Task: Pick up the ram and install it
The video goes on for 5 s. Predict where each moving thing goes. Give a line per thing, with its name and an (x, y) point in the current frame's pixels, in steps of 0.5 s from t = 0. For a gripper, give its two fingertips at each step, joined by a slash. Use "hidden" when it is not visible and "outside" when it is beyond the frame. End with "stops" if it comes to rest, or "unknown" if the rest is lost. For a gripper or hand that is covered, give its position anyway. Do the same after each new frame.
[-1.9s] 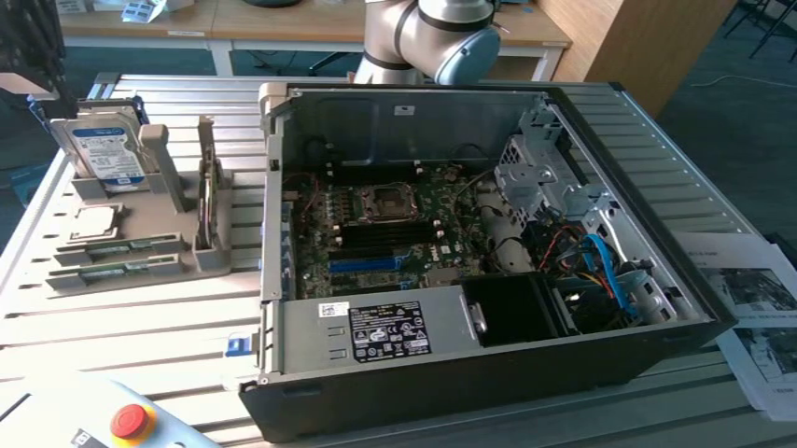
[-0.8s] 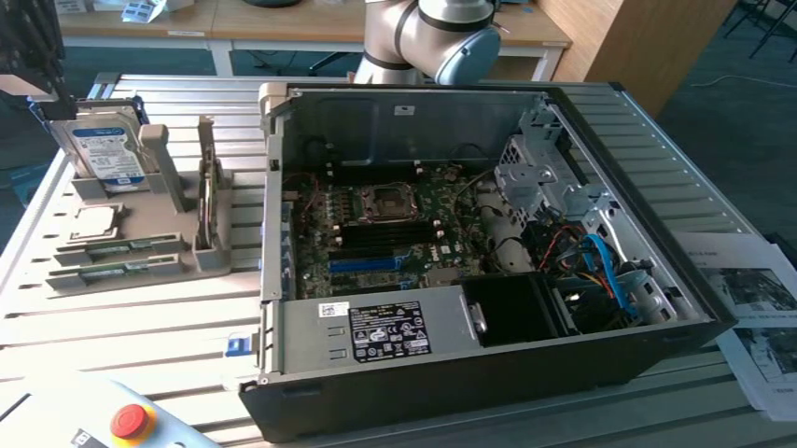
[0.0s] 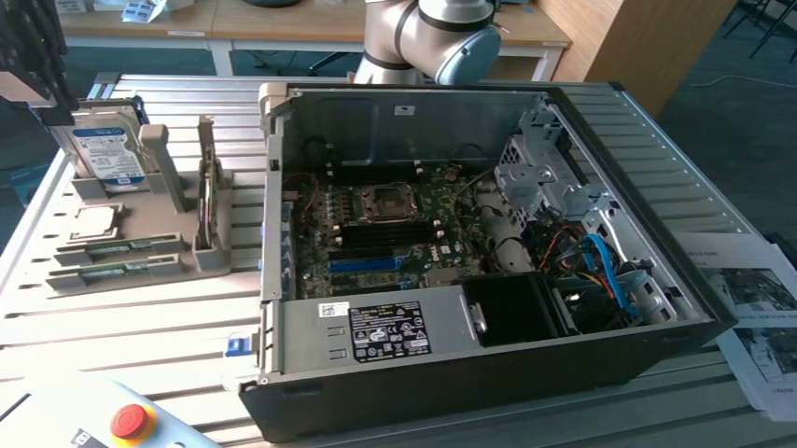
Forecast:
gripper: (73, 114)/(69, 127) (75, 119)/(71, 132) (78, 127)/(75, 140) (81, 136)/(78, 149) (85, 143)/(81, 156) (88, 150)/(85, 164) (91, 157)/(88, 170) (94, 164)/(91, 177) (97, 170)/(94, 184) (100, 177)/(98, 190) (103, 183)/(101, 196)

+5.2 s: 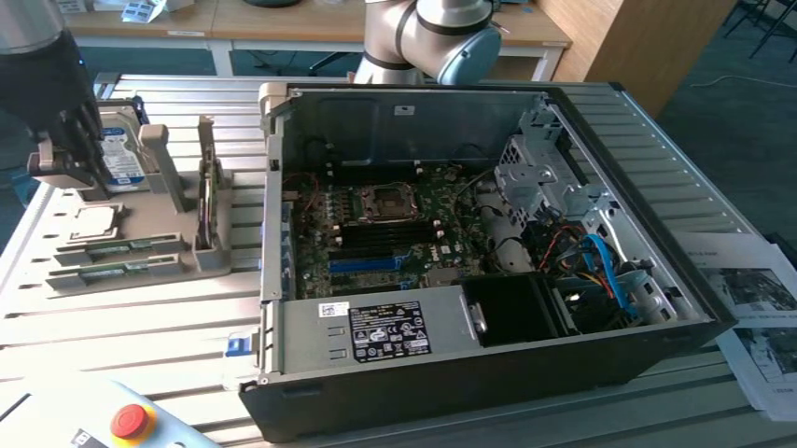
gripper: (105, 185)/(102, 198) (107, 191)/(105, 204) (110, 196)/(108, 209) (113, 202)/(111, 215) (116, 207)/(113, 220) (118, 212)/(116, 225) (119, 214)/(117, 227) (119, 215)/(117, 228) (118, 218)/(116, 231) (117, 221)/(115, 234) (117, 224)/(114, 237)

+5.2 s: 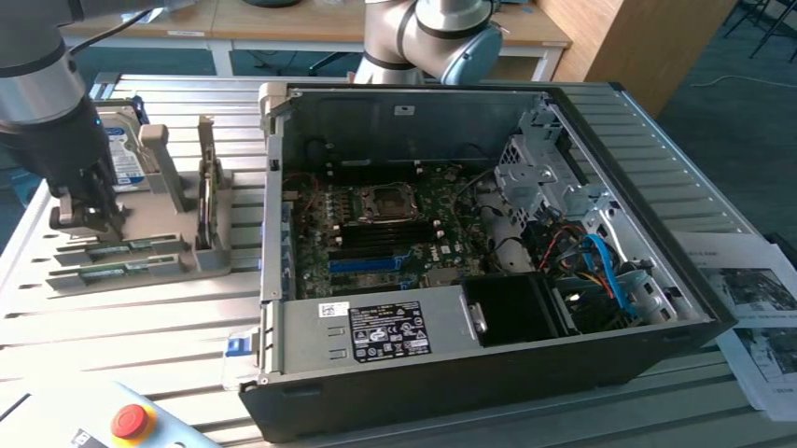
gripper: (116, 225)/(114, 239) (115, 229)/(113, 242) (114, 231)/(112, 245) (115, 233)/(113, 246) (118, 237)/(116, 251) (121, 242)/(119, 255) (121, 243)/(119, 256) (125, 243)/(123, 256) (127, 243)/(125, 257) (128, 247)/(127, 260) (130, 250)/(128, 264)

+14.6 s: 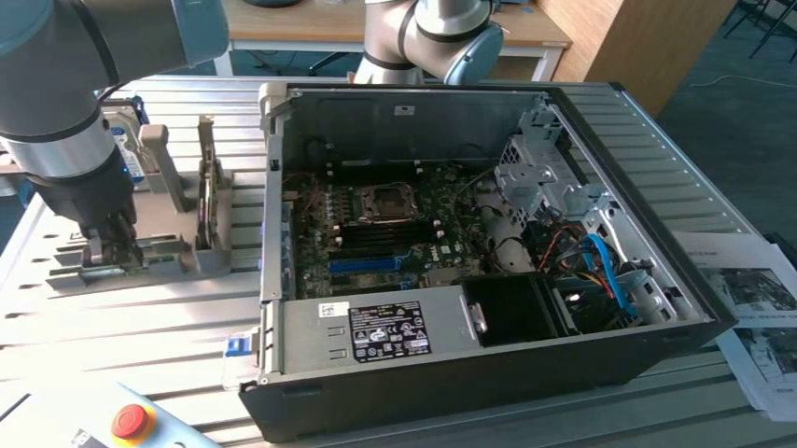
green RAM stick: (115, 268) (115, 268) (115, 267) (115, 266) (111, 262) (106, 256) (101, 250) (96, 243) (90, 234) (82, 224) (77, 218)
gripper: (134, 259)/(133, 266) (133, 262)/(133, 263) (133, 262)/(133, 263) (133, 261)/(133, 262) (131, 257)/(131, 258) (128, 251)/(128, 253) (125, 245)/(124, 246) (120, 237)/(120, 238) (115, 228)/(115, 229) (110, 218)/(110, 220) (104, 209)/(104, 210)

